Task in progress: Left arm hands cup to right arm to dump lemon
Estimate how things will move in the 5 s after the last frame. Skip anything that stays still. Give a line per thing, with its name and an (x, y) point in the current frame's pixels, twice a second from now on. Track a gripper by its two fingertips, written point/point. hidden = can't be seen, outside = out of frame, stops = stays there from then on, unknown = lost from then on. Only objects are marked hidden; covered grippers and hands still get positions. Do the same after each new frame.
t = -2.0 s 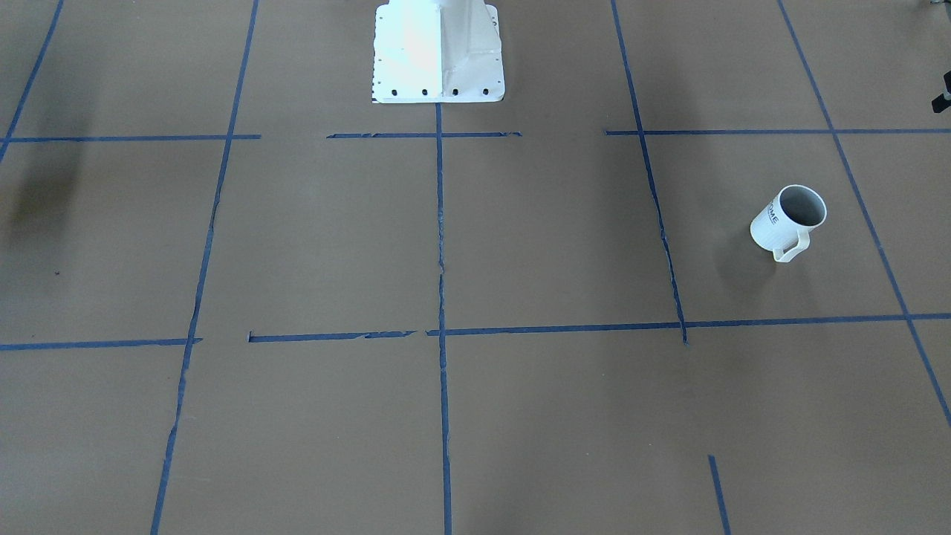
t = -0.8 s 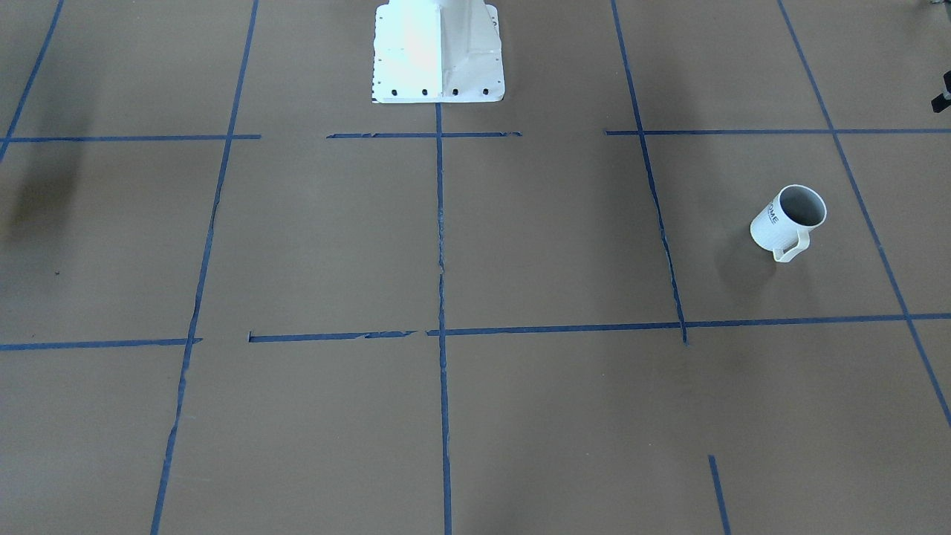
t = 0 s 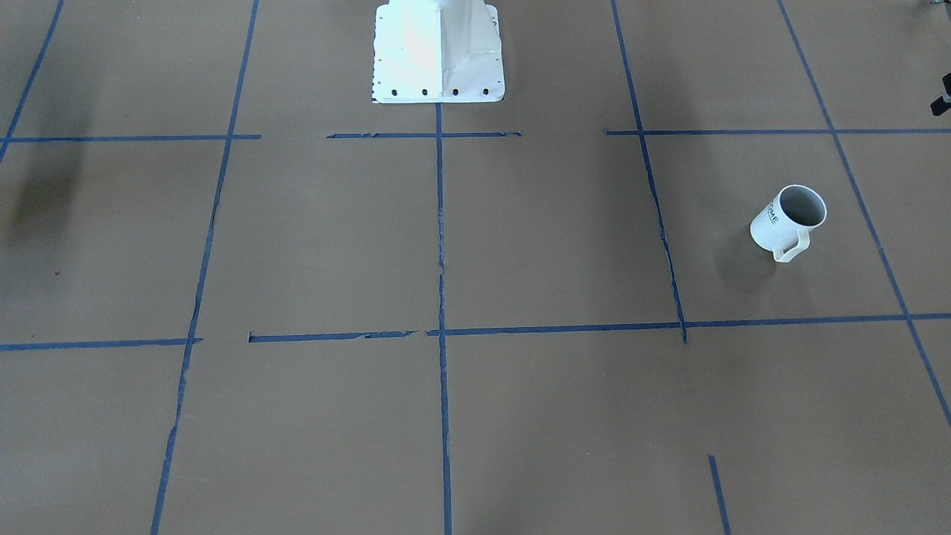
white mug: (788, 221) (788, 221) (788, 221) (788, 221) (779, 223) (770, 226) (690, 231) (604, 237) (536, 222) (476, 196) (416, 170)
yellow-green lemon: hidden hidden hidden hidden hidden (774, 226) (694, 231) (608, 236) (539, 220) (478, 194) (417, 167)
robot's left gripper: outside/(935, 111) outside/(904, 133) (896, 179)/(846, 175) (855, 200)/(806, 197) (836, 211)/(789, 208) (805, 221)/(794, 221) (750, 250)/(748, 250) (625, 235)/(622, 235) (536, 210)/(534, 211) (471, 181)/(469, 181) (439, 160)/(436, 161)
robot's right gripper: outside outside outside outside (38, 190)/outside (132, 207)/(75, 221) (287, 204)/(232, 221) (394, 161)/(340, 184) (425, 142)/(370, 161) (432, 148)/(375, 162) (435, 148)/(378, 162)

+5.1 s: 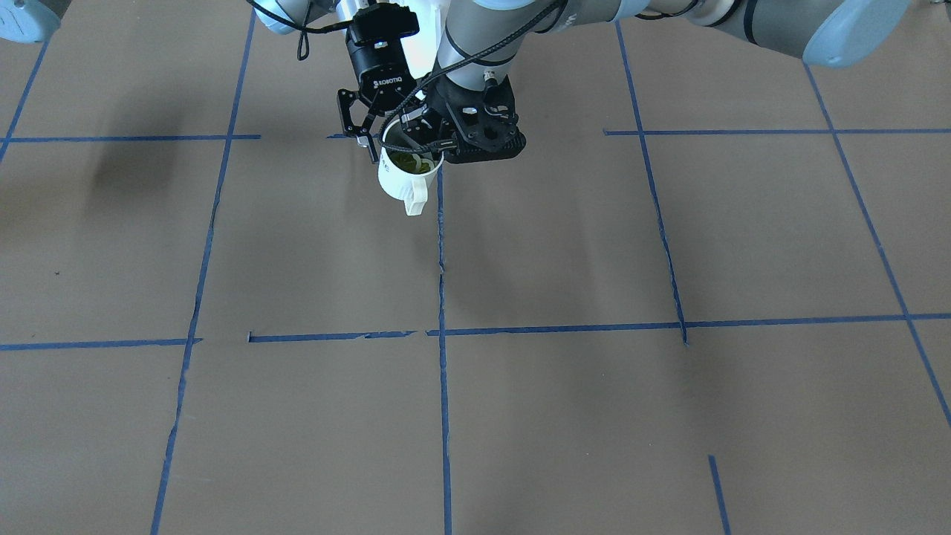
white mug: (407, 166) (406, 164) (405, 163) (403, 160) (401, 156) (400, 153) (339, 154) (274, 155) (209, 156) hidden hidden
robot's left gripper: (437, 159)/(434, 159) (433, 154)/(430, 154) (431, 152)/(428, 152) (431, 148)/(428, 148) (428, 142)/(425, 142) (427, 140)/(423, 140) (445, 123)/(409, 123) (473, 114)/(409, 111) (476, 116)/(413, 113) (480, 122)/(417, 120) (480, 123)/(417, 121)
robot's right gripper: (435, 148)/(378, 162) (434, 149)/(378, 162) (433, 151)/(377, 163) (433, 153)/(377, 164) (430, 156)/(374, 167) (428, 160)/(377, 169) (428, 157)/(378, 167) (377, 158)/(324, 170) (257, 168)/(205, 184) (148, 174)/(97, 193) (37, 185)/outside

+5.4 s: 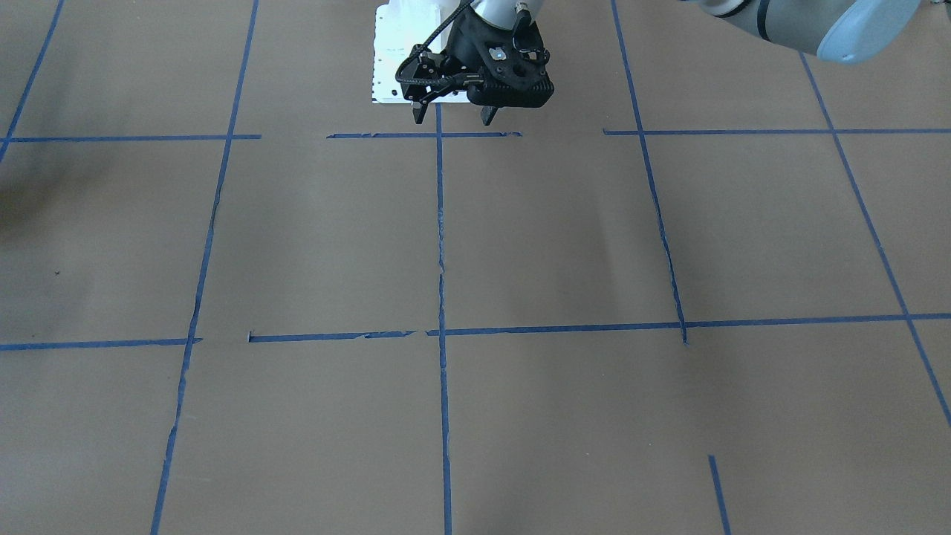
white mug: hidden hidden hidden hidden hidden hidden hidden hidden hidden (33, 270) (154, 255)
robot's left gripper: (480, 124)/(417, 122) (480, 124)/(417, 122) (481, 121)/(417, 118) (482, 116)/(419, 112) (486, 111)/(423, 107) (494, 113)/(432, 109) (496, 114)/(434, 110) (496, 115)/(434, 111) (501, 118)/(439, 115) (503, 126)/(440, 122) (485, 149)/(420, 147)
robot's right gripper: outside outside outside outside outside outside outside outside outside outside/(22, 292) (142, 273)/(124, 292)

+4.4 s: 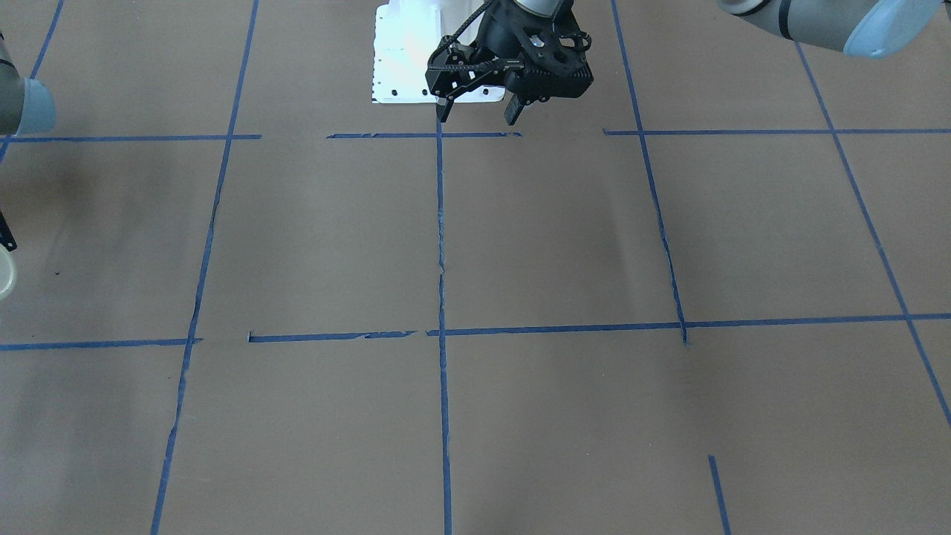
white mug: (2, 273) (122, 259) (242, 244) (301, 226) (339, 206) (377, 187) (390, 179) (390, 179) (389, 178) (389, 172) (389, 166)
robot's left gripper: (505, 123)/(442, 120) (492, 143)/(428, 140) (468, 160)/(399, 160) (436, 174)/(366, 179) (435, 171)/(370, 177) (449, 174)/(392, 181) (438, 164)/(387, 168) (434, 157)/(389, 159) (424, 154)/(404, 155) (422, 152)/(410, 153) (418, 143)/(414, 143)
robot's right gripper: outside (93, 278)/(91, 293) (282, 254)/(234, 277) (399, 207)/(343, 220) (416, 195)/(361, 202) (417, 192)/(362, 198) (420, 192)/(363, 198) (418, 195)/(360, 200) (416, 196)/(359, 201) (419, 188)/(360, 194) (422, 181)/(360, 188)

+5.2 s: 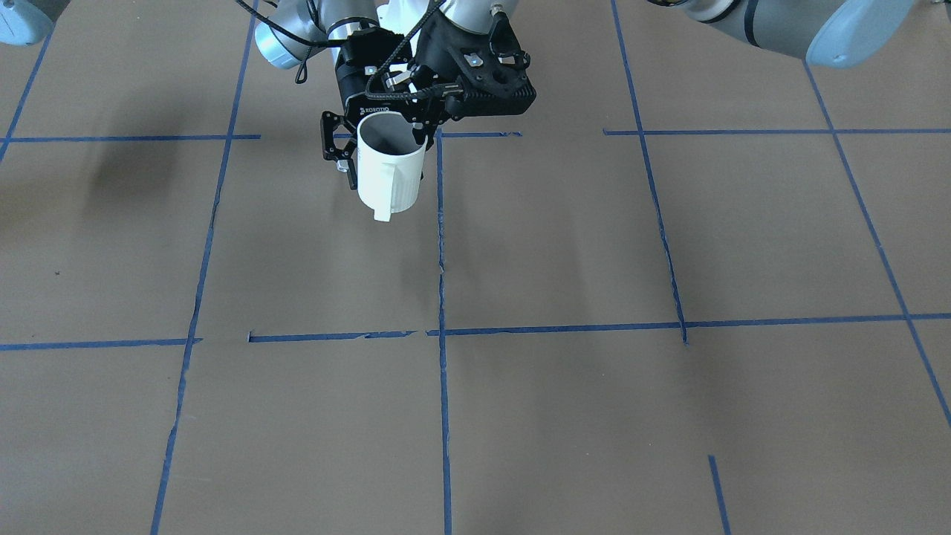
white mug: (389, 163) (484, 168) (578, 173) (673, 180) (763, 190) (773, 217) (783, 242) (785, 244) stops
robot's left gripper: (420, 142)/(417, 142) (462, 149)/(459, 150) (583, 147)/(580, 147) (723, 171)/(720, 171) (797, 177)/(794, 177) (809, 200)/(807, 200) (811, 224)/(809, 225) (830, 210)/(800, 217) (877, 172)/(834, 171) (939, 150)/(887, 140) outside/(934, 119)
robot's right gripper: (417, 180)/(358, 187) (414, 171)/(356, 183) (391, 198)/(331, 215) (324, 239)/(260, 263) (196, 273)/(124, 305) (87, 258)/(13, 291) (67, 251)/outside (44, 246)/outside outside outside outside

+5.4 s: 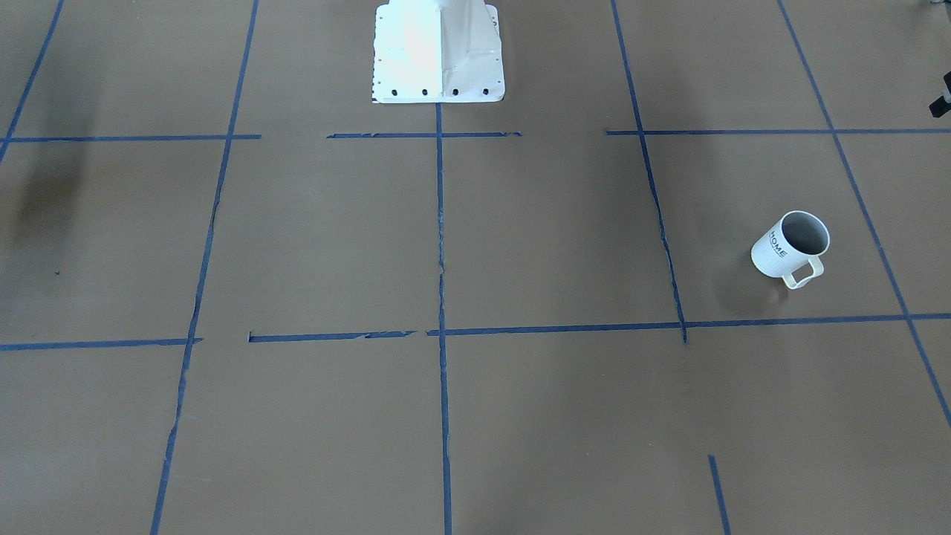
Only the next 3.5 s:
robot's left gripper: outside/(935, 114) outside/(935, 109) outside/(928, 93) outside/(927, 107) outside/(933, 124) outside/(936, 127) outside/(937, 129) outside

